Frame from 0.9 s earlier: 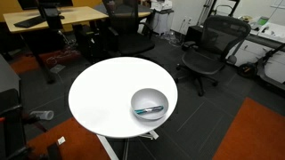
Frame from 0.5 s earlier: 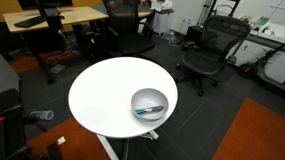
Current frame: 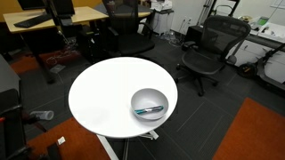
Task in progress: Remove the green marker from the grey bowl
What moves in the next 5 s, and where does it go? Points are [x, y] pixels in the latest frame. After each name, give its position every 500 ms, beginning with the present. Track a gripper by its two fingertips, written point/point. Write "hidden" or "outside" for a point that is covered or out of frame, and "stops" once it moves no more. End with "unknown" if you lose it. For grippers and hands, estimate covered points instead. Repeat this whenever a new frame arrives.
green marker: [149, 110] [149, 110] [149, 110] [149, 110] [149, 110] [149, 110] [149, 110] [149, 110] [149, 110] [148, 109] [149, 99]
gripper: [72, 36]/[61, 25] [107, 61]/[96, 47] [127, 77]/[118, 61] [138, 91]/[130, 74] [141, 100]/[134, 83] [148, 105]/[142, 89] [153, 110]/[148, 94] [156, 116]/[151, 100] [157, 113]/[154, 105] [157, 111]/[156, 108] [160, 102]/[159, 99]

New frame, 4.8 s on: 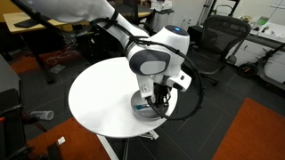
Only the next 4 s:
green marker: [150, 105] [148, 90] [145, 77] [139, 74] [135, 77] [134, 80] [133, 81] stops
gripper: [158, 108]/[157, 105] [161, 91]/[160, 88] [154, 77]/[152, 75] [148, 74]/[146, 71] [142, 77]/[141, 75] [141, 81]/[140, 78] [143, 82]/[139, 73] [146, 73]/[139, 63] [143, 65]/[136, 55]

